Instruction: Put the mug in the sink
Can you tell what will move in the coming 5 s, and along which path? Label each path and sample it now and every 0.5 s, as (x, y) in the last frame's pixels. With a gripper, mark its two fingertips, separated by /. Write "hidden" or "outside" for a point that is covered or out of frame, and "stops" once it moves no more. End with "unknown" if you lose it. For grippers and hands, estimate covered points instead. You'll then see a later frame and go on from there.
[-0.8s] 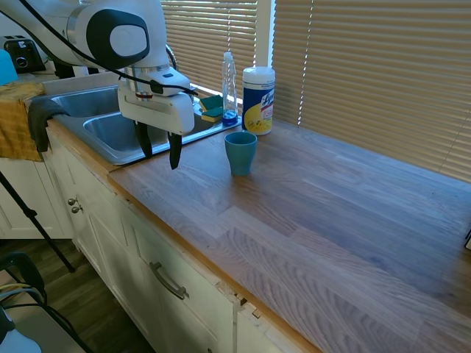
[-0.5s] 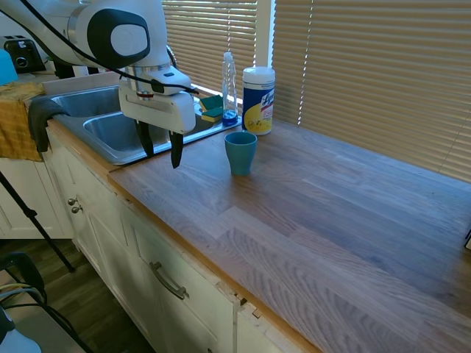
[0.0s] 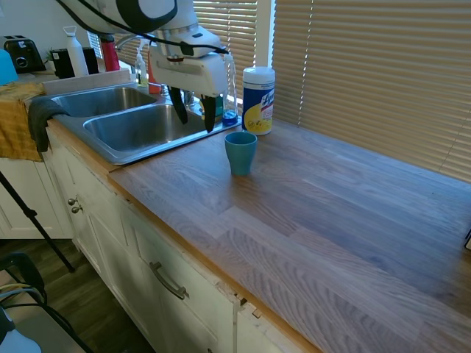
teal mug: (241, 152) (241, 152) (241, 152) (241, 152) (239, 148) (225, 134) (188, 115) (164, 119) hidden hidden hidden
gripper: (211, 130)/(188, 122) (239, 139)/(218, 132) (242, 153)/(222, 146) (241, 155)/(229, 151) (238, 153)/(234, 151) (225, 134)/(225, 134) (173, 105)/(173, 105) (160, 126)/(160, 126) (167, 156)/(167, 156) (170, 158)/(170, 158) (176, 151)/(172, 150)

